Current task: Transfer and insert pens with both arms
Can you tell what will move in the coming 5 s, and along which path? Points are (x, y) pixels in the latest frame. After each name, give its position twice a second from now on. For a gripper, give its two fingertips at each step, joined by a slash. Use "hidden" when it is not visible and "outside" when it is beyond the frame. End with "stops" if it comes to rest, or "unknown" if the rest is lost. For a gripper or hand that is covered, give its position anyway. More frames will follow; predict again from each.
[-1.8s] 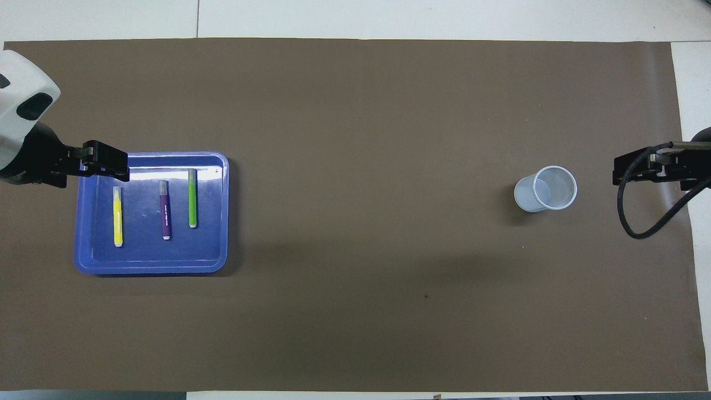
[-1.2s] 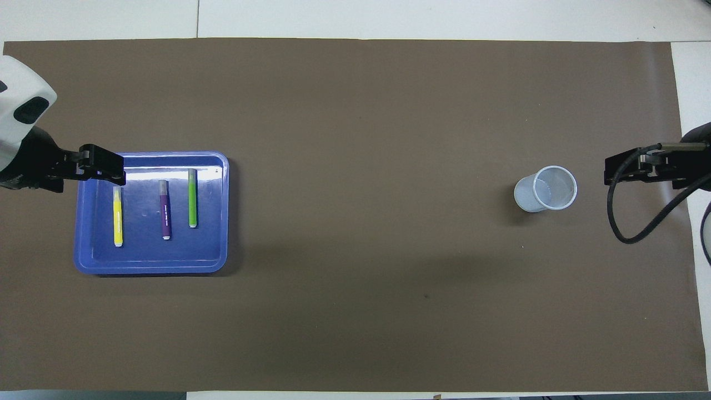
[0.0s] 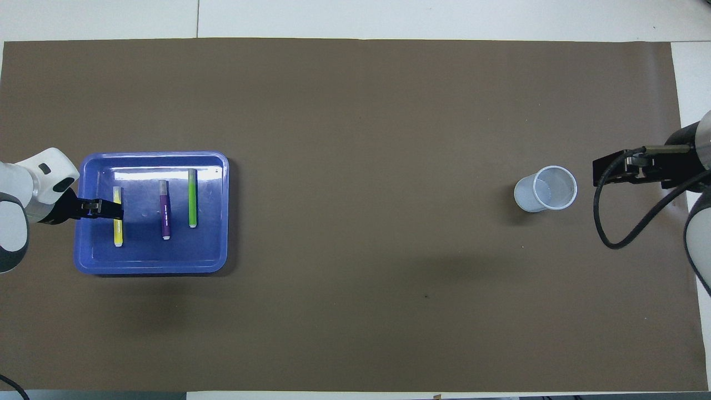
yellow pen: (118, 217) (118, 217) (118, 217) (118, 217) (119, 217) (115, 210) (126, 196) (187, 190) (261, 195) (305, 205) (338, 218)
robot's left gripper: (119, 212)/(80, 212) (126, 211)/(93, 212) (126, 212)/(101, 214) (127, 216)/(105, 218) (120, 217)/(113, 217) (118, 214)/(111, 214) (118, 196)/(110, 198) (187, 177)/(180, 184) (268, 187)/(265, 198) (305, 196)/(305, 207) (346, 218)/(348, 229)
robot's right gripper: (660, 183)/(597, 181) (660, 184)/(597, 182) (661, 184)/(598, 182) (662, 184)/(599, 182) (662, 184)/(599, 182) (662, 184)/(599, 182) (662, 184)/(599, 182) (664, 185)/(601, 182) (636, 187)/(577, 183) (539, 200)/(489, 193) (451, 195)/(399, 185)

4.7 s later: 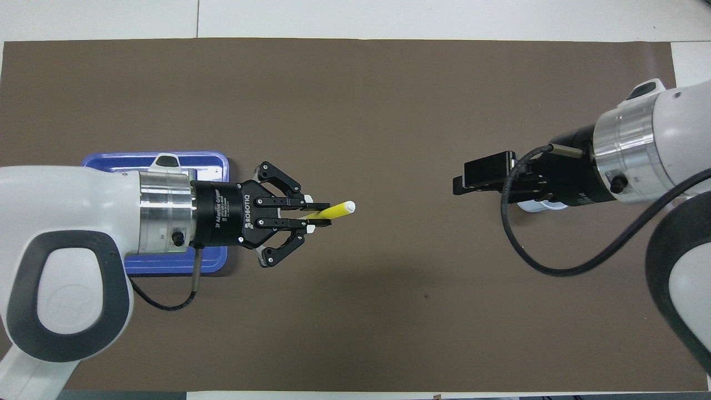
yellow pen: (324, 214) (347, 221) (344, 218) (345, 217) (348, 216) (353, 213) (358, 211) (409, 187) (520, 169) (571, 171) (567, 180)
robot's left gripper: (324, 206)/(325, 218) (348, 216)/(350, 227) (343, 209)/(347, 220) (345, 210)/(349, 220) (345, 210)/(348, 220) (346, 210)/(349, 221) (341, 202)/(350, 229) (324, 186)/(345, 242) (280, 174)/(296, 229) (223, 191)/(217, 243) (190, 212)/(165, 251)
robot's right gripper: (507, 198)/(459, 189) (430, 204)/(377, 196) (401, 226)/(347, 222) (385, 212)/(330, 209) (381, 210)/(335, 209) (362, 210)/(352, 210) (374, 202)/(364, 202) (454, 165)/(445, 166) (544, 155)/(535, 157) (593, 167)/(585, 170) (579, 176)/(571, 178)

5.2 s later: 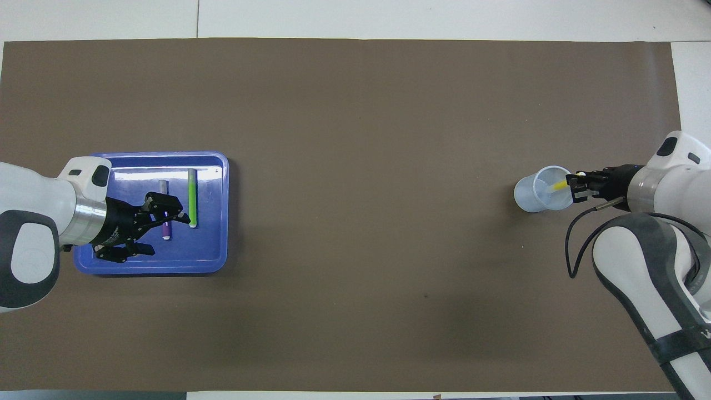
yellow pen: (562, 183) (557, 187) (558, 184) (561, 188) (553, 191) (542, 192) stops
purple pen: (166, 210) (166, 210) (166, 210) (166, 210) (164, 211) (162, 211) (159, 212) (154, 211) (152, 212) (197, 210) (259, 196)
robot's left gripper: (185, 217)/(154, 248) (170, 210)/(129, 219) (167, 203)/(128, 208) (167, 202)/(139, 205) (166, 203)/(145, 205) (162, 204)/(153, 205) (161, 204)/(154, 205) (153, 203)/(146, 204) (145, 203)/(137, 205) (187, 200)/(182, 208) (271, 184)/(270, 195)
robot's right gripper: (575, 178)/(567, 181) (568, 181)/(561, 183) (580, 170)/(559, 177) (619, 160)/(573, 172) (659, 152)/(602, 157) (653, 148)/(596, 153) (649, 158)/(589, 162) (666, 164)/(604, 166) (671, 167)/(607, 166) (643, 170)/(584, 166) (538, 174)/(491, 159)

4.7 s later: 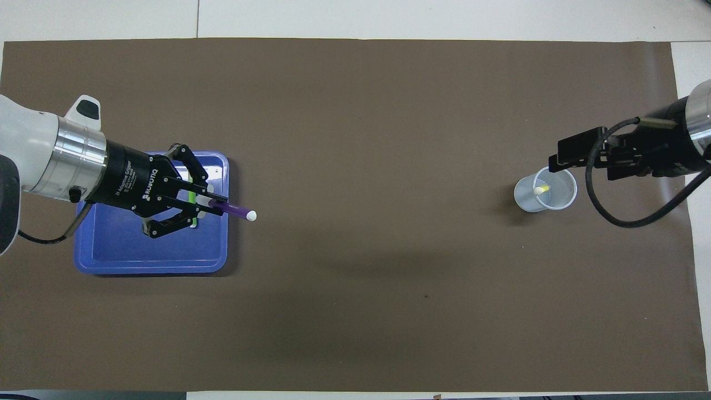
purple pen: (226, 208) (280, 188) (356, 216) (362, 222) (369, 223) (369, 220) (368, 219) (368, 219) (370, 216) (386, 207) (466, 186)
robot's left gripper: (219, 200)/(216, 209) (292, 178)/(293, 188) (347, 211)/(349, 222) (354, 220)/(356, 230) (359, 220)/(362, 231) (358, 217)/(361, 227) (357, 216)/(360, 226) (357, 215)/(360, 225) (357, 214)/(360, 224) (345, 197)/(360, 241) (297, 172)/(317, 224)
robot's right gripper: (608, 174)/(554, 167) (498, 178)/(455, 161) (429, 200)/(385, 185) (418, 208)/(373, 194) (409, 213)/(362, 206) (416, 216)/(367, 215) (406, 208)/(370, 206) (392, 212)/(366, 212) (384, 208)/(374, 208) (425, 188)/(415, 188) (518, 173)/(509, 176)

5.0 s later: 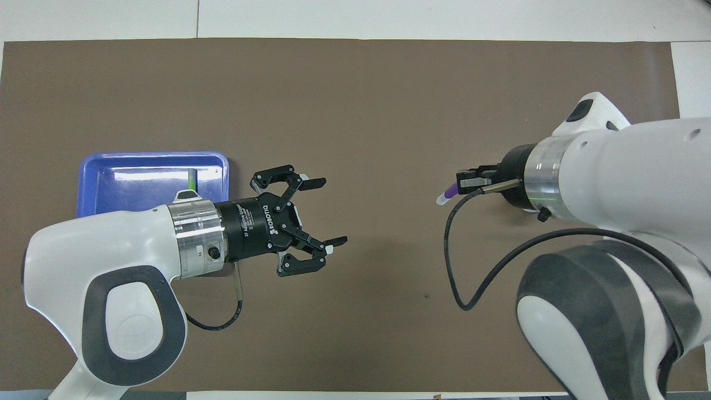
purple pen: (458, 188) (573, 169) (576, 170) (569, 169) (560, 170) (551, 171) stops
green pen: (192, 199) (192, 199) (192, 199) (192, 199) (192, 199) (192, 199) (192, 199) (192, 199) (189, 199) (185, 195) (172, 197)
robot's left gripper: (300, 173)/(320, 225) (244, 177)/(251, 230) (216, 193)/(205, 240) (196, 187)/(176, 227) (185, 187)/(152, 212) (192, 192)/(154, 200) (201, 197)/(169, 200) (199, 198)/(178, 199) (192, 197)/(185, 198) (188, 195)/(180, 195) (173, 194)/(166, 195)
robot's right gripper: (512, 173)/(503, 176) (586, 159)/(577, 164) (589, 162)/(581, 166) (577, 161)/(569, 164) (565, 164)/(557, 167) (561, 166)/(554, 168) (573, 159)/(549, 167) (597, 148)/(554, 160) (647, 150)/(592, 153) (682, 159)/(618, 162) (690, 175)/(624, 177)

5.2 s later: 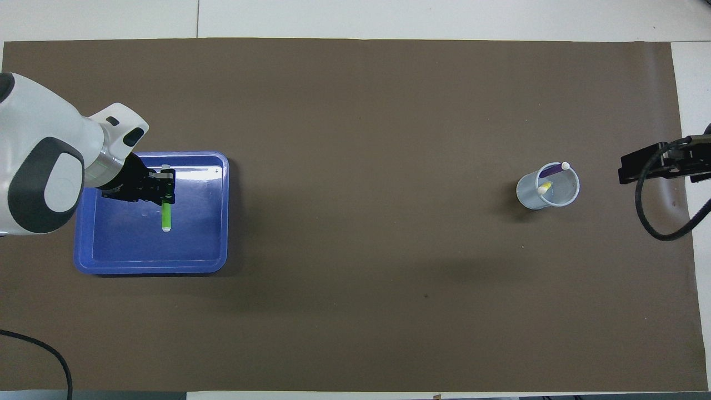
green pen: (167, 199) (181, 209) (250, 199) (334, 211) (370, 226) (385, 230) (386, 228) (386, 225) (403, 218) (492, 190) (550, 182)
robot's left gripper: (170, 197)/(163, 198) (195, 200)/(189, 207) (255, 193)/(253, 204) (334, 206)/(336, 217) (372, 223)/(376, 233) (382, 226)/(386, 236) (379, 222)/(384, 232) (380, 221)/(385, 231) (370, 209)/(385, 238) (355, 198)/(382, 251) (319, 186)/(347, 233)
robot's right gripper: (689, 176)/(623, 178) (691, 177)/(625, 178) (635, 181)/(577, 180) (535, 176)/(494, 159) (464, 183)/(421, 168) (429, 210)/(379, 205) (416, 218)/(383, 218) (399, 219)/(389, 220) (443, 200)/(433, 201) (526, 172)/(516, 174) (585, 172)/(576, 176)

